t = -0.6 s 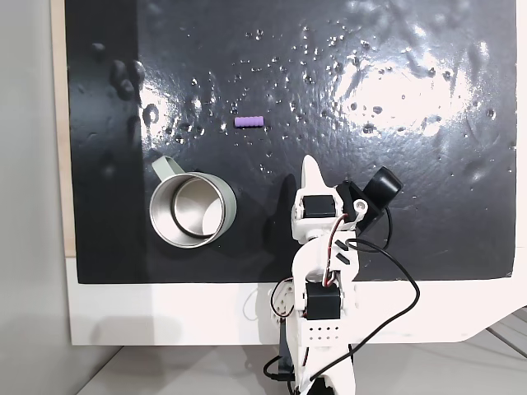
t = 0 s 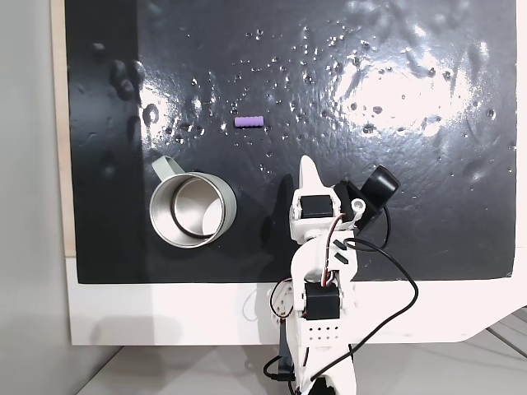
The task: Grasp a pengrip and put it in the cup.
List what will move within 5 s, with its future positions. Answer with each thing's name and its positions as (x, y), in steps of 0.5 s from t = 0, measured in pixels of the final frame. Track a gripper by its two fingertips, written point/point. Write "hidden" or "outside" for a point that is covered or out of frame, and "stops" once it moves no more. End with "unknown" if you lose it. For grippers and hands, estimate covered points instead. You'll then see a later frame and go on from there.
gripper: (314, 158)/(314, 158) (296, 160)/(296, 160) (257, 155)/(257, 155) (237, 142)/(240, 114) (245, 135)/(251, 102) (254, 135)/(261, 105) (253, 129)/(257, 104) (249, 127)/(249, 125) (249, 105)/(249, 103) (223, 162)/(223, 161) (200, 208)/(200, 207)

